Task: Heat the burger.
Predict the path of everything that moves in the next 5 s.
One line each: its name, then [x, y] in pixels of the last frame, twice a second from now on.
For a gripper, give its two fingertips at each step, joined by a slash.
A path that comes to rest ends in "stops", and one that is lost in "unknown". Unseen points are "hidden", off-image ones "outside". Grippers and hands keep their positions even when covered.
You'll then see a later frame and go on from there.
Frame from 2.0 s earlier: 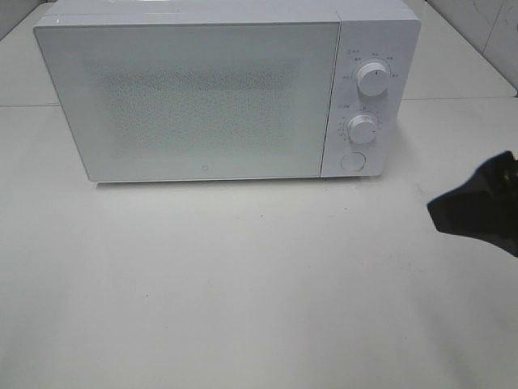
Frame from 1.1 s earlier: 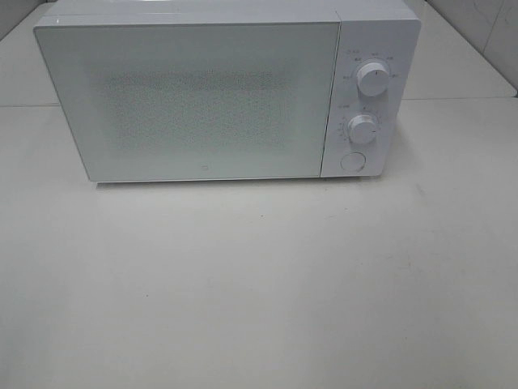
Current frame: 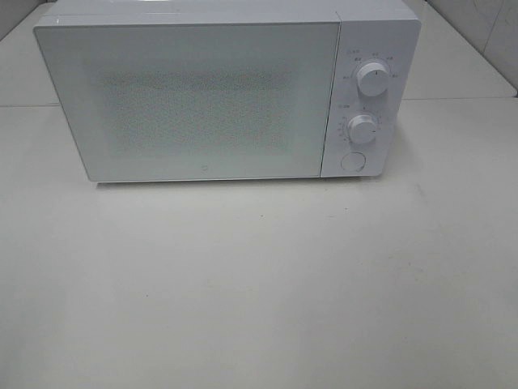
right gripper: outside outside outside outside outside [499, 126]/[500, 132] [476, 147]/[478, 155] [422, 171]/[424, 179] [381, 174]/[383, 182] [360, 160]/[362, 167] [353, 159]/[354, 167]

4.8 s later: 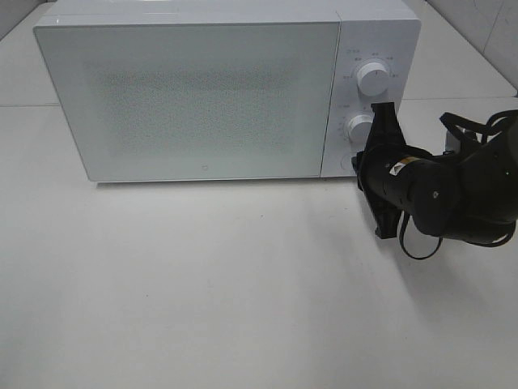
white microwave door: [197, 103] [197, 103] [197, 103] [197, 103] [194, 114] [156, 150] [126, 179] [123, 181] stops
right gripper: [352, 158]/[354, 165] [355, 161]/[355, 169] [350, 156]/[350, 163] [350, 156]/[350, 164] [348, 156]/[349, 164] [348, 156]/[348, 164] [347, 159]/[348, 166] [345, 172]/[347, 178] [348, 185]/[350, 192] [369, 200]/[370, 211] [383, 211]/[386, 224]

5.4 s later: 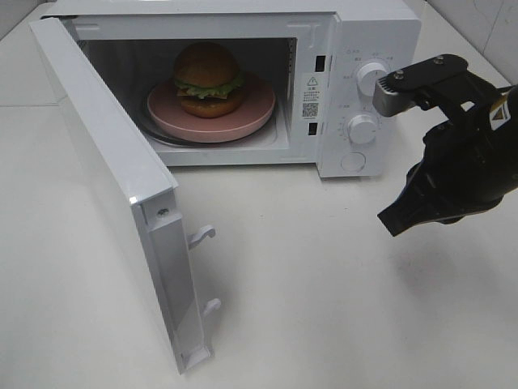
right gripper: [386, 215]/[393, 227] [391, 203]/[395, 210] [388, 219]/[386, 227] [354, 196]/[350, 212] [300, 163]/[297, 186] [263, 146]/[261, 174] [236, 134]/[234, 165] [213, 123]/[209, 158] [203, 123]/[197, 160] [211, 120]/[204, 154] [213, 128]/[209, 144]

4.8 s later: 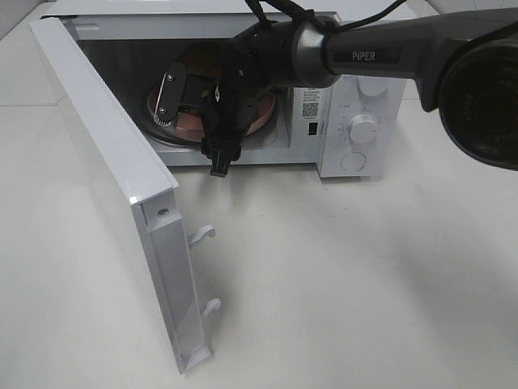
pink plate: [211, 108] [227, 108] [221, 116] [222, 123] [223, 129] [226, 130] [230, 131] [240, 136] [280, 157] [347, 175] [418, 208]
burger: [209, 80] [227, 79] [223, 85] [222, 91] [221, 96] [224, 96] [226, 96] [237, 100] [278, 117] [350, 132] [421, 162]
right gripper: [211, 127]/[206, 146] [215, 130]/[212, 140] [213, 138]/[210, 148] [225, 144]/[223, 154] [238, 149]/[235, 160] [253, 153]/[250, 164] [268, 157]/[266, 168] [289, 164]/[287, 175] [336, 183]/[334, 194] [410, 206]/[409, 219] [494, 242]/[490, 256]

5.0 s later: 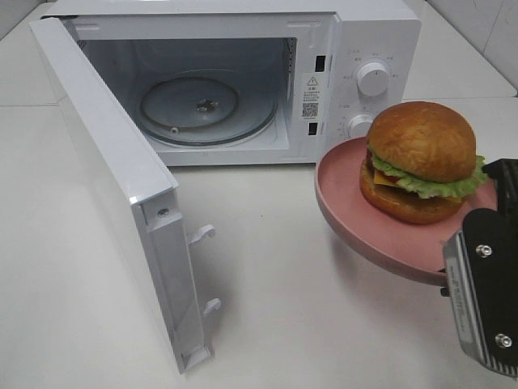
pink plate: [418, 208] [490, 201] [514, 194] [516, 166] hidden hidden hidden hidden hidden [516, 261] [516, 261]
burger: [421, 162] [499, 152] [516, 162] hidden hidden hidden hidden hidden hidden hidden hidden
right gripper: [494, 242]/[490, 256] outside outside outside outside outside [515, 289]/[512, 300] [509, 278]/[506, 290] [500, 265]/[500, 279] [492, 255]/[496, 272] [477, 263]/[488, 286]

